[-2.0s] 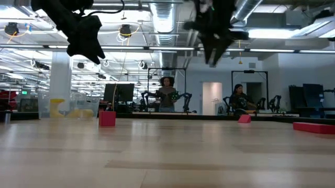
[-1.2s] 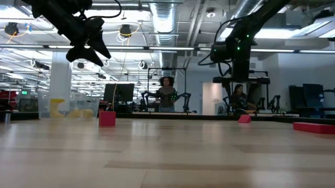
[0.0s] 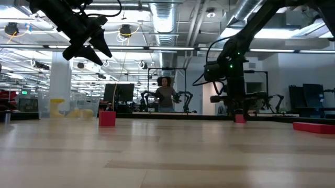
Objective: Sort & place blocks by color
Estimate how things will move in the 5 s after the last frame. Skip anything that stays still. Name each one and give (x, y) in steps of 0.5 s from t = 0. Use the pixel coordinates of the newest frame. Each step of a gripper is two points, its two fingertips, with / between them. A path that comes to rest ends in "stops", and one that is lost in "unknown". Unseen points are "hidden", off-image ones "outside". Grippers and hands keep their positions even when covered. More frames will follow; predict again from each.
red triangular block: (240, 119) (172, 78) (150, 1) hidden hidden hidden hidden hidden hidden hidden hidden
robot's left gripper: (103, 63)/(111, 56) (107, 60)/(114, 50) (130, 19)/(131, 3) outside outside outside outside outside outside outside outside
robot's right gripper: (238, 124)/(245, 123) (168, 76)/(173, 82) outside outside outside outside outside outside outside (149, 7)/(152, 27) (149, 32)/(159, 49)

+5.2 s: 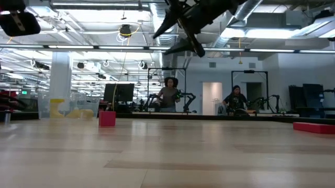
flat red rectangular block: (315, 128) (315, 128) (315, 128) (315, 128) (315, 128) (315, 128) (315, 128) (315, 128) (281, 115) (239, 98) (171, 62)
robot's right gripper: (152, 38)/(163, 54) (199, 59)/(212, 68) (224, 45)/(233, 53) (243, 50)/(251, 55) (245, 44)/(254, 51) outside (251, 81)/(264, 88) (296, 117)/(316, 118) (292, 133)/(315, 135) (245, 109)/(250, 113) (167, 58)/(172, 67)

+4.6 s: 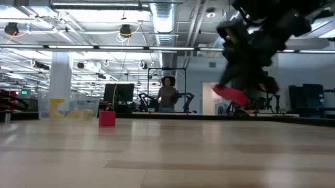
flat red rectangular block: (231, 95) (156, 54) (62, 10) (24, 3) hidden hidden hidden hidden hidden hidden hidden
robot's left gripper: outside (81, 4)/outside (45, 17)/(49, 6) (15, 7)/outside outside outside outside outside outside outside outside
robot's right gripper: (220, 92)/(225, 98) (150, 48)/(154, 58) outside/(65, 14) outside outside outside outside outside outside outside (28, 8)/(32, 36)

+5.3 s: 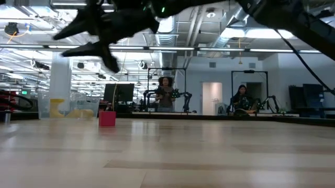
red cube: (107, 119) (107, 119) (107, 119) (107, 119) (108, 105) (110, 87) (111, 70) (135, 32) hidden hidden hidden
robot's left gripper: outside outside outside outside outside outside outside outside outside (135, 4)/outside (150, 2)/outside
robot's right gripper: (53, 37)/(61, 54) (128, 66)/(135, 71) (106, 84)/(115, 88) (103, 104)/(110, 105) (104, 123)/(109, 123) (108, 124)/(115, 125) (109, 74)/(113, 78) (132, 25)/(132, 37) outside outside outside

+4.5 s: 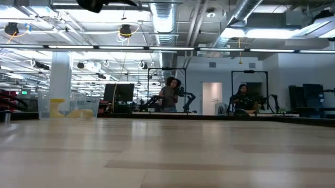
robot's left gripper: (135, 4)/outside (150, 2)/outside outside (131, 10)/(136, 1) (2, 16)/(8, 7) outside outside outside outside (51, 20)/(45, 3) (119, 11)/(119, 11)
robot's right gripper: outside outside outside outside/(153, 3) (162, 31)/(172, 35) (158, 32)/(168, 36) (151, 23)/(160, 31) (150, 21)/(159, 30) (150, 22)/(159, 30) outside outside

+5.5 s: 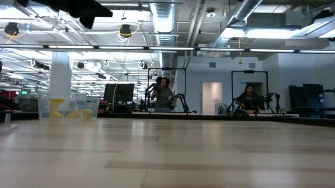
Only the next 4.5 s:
robot's left gripper: (114, 15)/(114, 15) (105, 45)/(105, 45) (97, 27)/(97, 27) (90, 29)/(90, 29) (90, 35)/(90, 35) (86, 42)/(86, 42) stops
robot's right gripper: outside outside (269, 4)/(268, 4) (276, 11)/(276, 11) (274, 19)/(274, 19) (277, 21)/(277, 22) (276, 26)/(276, 26) (274, 39)/(274, 39) stops

